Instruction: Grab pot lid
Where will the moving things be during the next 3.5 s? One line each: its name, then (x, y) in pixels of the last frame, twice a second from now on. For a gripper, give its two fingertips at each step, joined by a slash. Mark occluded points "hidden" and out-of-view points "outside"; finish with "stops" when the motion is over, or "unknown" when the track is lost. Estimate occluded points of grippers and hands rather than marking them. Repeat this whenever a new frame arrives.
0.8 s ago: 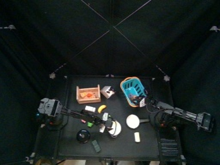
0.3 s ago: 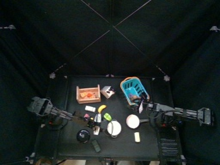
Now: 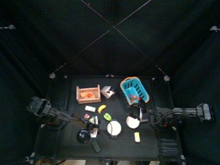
robot's left gripper: (102, 125)/(101, 133) (95, 128)/(93, 136) (88, 128)/(87, 137) (85, 133)/(83, 142) (84, 132)/(83, 140) (85, 132)/(83, 140) stops

